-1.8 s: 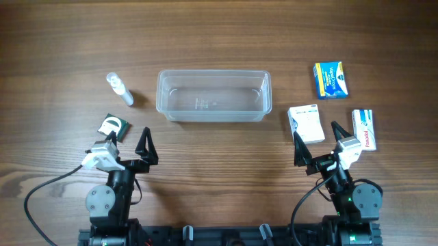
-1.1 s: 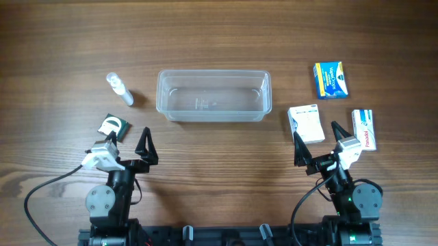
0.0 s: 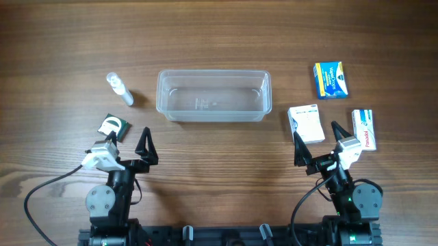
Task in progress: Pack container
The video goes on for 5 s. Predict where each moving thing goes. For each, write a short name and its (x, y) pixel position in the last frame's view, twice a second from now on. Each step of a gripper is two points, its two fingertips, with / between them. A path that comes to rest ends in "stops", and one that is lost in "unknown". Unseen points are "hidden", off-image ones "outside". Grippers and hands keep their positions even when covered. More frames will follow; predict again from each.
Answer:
robot's right gripper: (297, 132)/(331, 123) (306, 118)/(343, 110) (323, 47)/(362, 45) (344, 41)/(378, 44) (345, 50)/(380, 54) (331, 68)/(360, 74) (321, 62)/(353, 62) (316, 72)/(347, 71) (318, 78)/(349, 78) (317, 83)/(346, 84) (321, 83)/(339, 84)

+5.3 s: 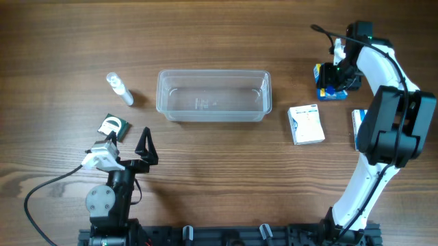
blue and yellow VapoDrops box: (331, 81) (296, 67) (263, 59) (251, 75) (255, 82) (254, 85) (254, 85) (251, 90) (246, 98) stops
robot's right gripper: (320, 85)/(338, 87) (307, 59)/(324, 61) (247, 67)/(266, 67) (243, 78)/(264, 80) (243, 89)/(263, 90) (242, 89)/(264, 91) (240, 88)/(265, 91) (238, 89)/(265, 91) (237, 89)/(265, 91) (243, 89)/(274, 89) (291, 85)/(329, 89)

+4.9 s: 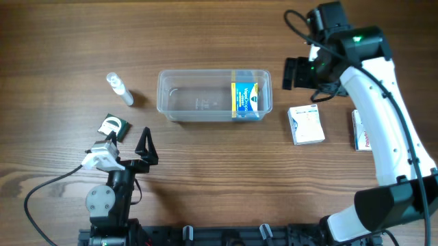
white medicine box: (306, 124) (306, 124) (308, 124) (307, 124) (307, 123) (306, 124) (304, 120) (299, 100) (279, 85) (254, 85) (255, 90)
robot's right gripper: (288, 83)/(326, 87) (291, 112)/(325, 115) (289, 121)/(320, 123) (292, 119)/(324, 120) (292, 117)/(324, 117) (289, 118)/(319, 119) (294, 123)/(313, 123) (296, 109)/(316, 110) (267, 78)/(285, 80) (237, 84)/(258, 84) (243, 89)/(264, 90)

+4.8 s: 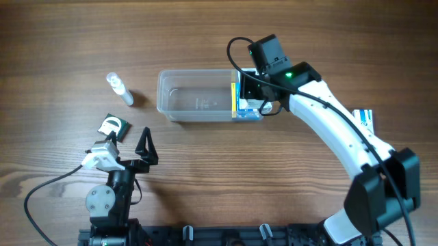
robot's right gripper: (243, 86)/(264, 87) (243, 90)/(264, 91) (237, 89)/(269, 91) (236, 80)/(269, 80) (268, 68)/(304, 69) (339, 70)/(372, 86) (353, 82)/(384, 101) (352, 107)/(380, 128) (355, 109)/(381, 131) (355, 107)/(382, 126) (348, 115)/(375, 133)

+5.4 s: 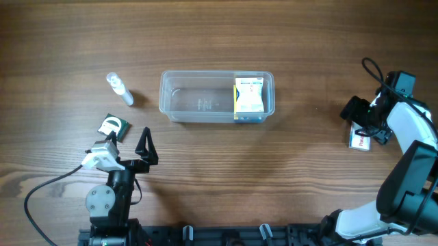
white Panadol box: (361, 130) (351, 125) (338, 118) (339, 118) (339, 118) (340, 119) (340, 119) (340, 119) (340, 119) (341, 120) (343, 122)
robot's right gripper: (345, 114)/(371, 132) (328, 111)/(354, 123) (326, 112)/(353, 124) (331, 110)/(354, 123) (331, 114)/(348, 124) (331, 116)/(347, 125) (334, 104)/(351, 113) (331, 103)/(351, 110) (331, 108)/(348, 113) (330, 108)/(349, 114) (327, 111)/(353, 119)

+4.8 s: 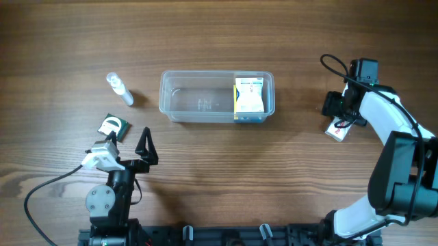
white Panadol box: (343, 122) (344, 123) (344, 123) (342, 123) (342, 122) (340, 114) (325, 89) (281, 64) (234, 74) (210, 84) (202, 85)
robot's right gripper: (328, 110)/(352, 117) (330, 115)/(355, 125) (332, 115)/(354, 126) (331, 119)/(349, 128) (334, 120)/(347, 126) (334, 114)/(346, 120) (320, 78)/(333, 83) (265, 60)/(279, 64) (223, 70)/(236, 76) (202, 82)/(211, 90) (196, 78)/(203, 88)

